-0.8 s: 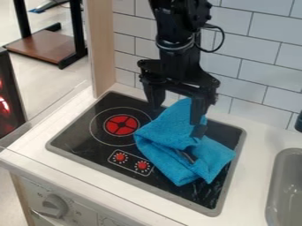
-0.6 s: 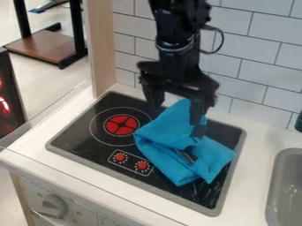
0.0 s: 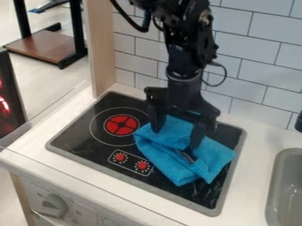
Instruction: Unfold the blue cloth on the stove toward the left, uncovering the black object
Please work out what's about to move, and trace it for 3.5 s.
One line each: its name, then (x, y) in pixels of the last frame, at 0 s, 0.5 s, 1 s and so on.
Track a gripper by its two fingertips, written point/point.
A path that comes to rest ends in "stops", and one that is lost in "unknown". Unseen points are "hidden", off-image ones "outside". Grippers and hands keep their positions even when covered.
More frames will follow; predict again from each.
blue cloth: (182, 148) (182, 149) (181, 148) (180, 148) (178, 147) (170, 139) (163, 139) (155, 134)
black cylindrical object: (184, 152) (184, 152) (184, 152) (184, 152) (184, 152) (183, 152) (181, 147) (174, 143)
black robot gripper: (156, 133)/(193, 148) (160, 139)/(194, 155) (158, 133)/(182, 144) (156, 127)/(171, 134) (154, 122)/(160, 123) (120, 116)/(125, 117) (97, 117)/(102, 119) (87, 117)/(94, 119)

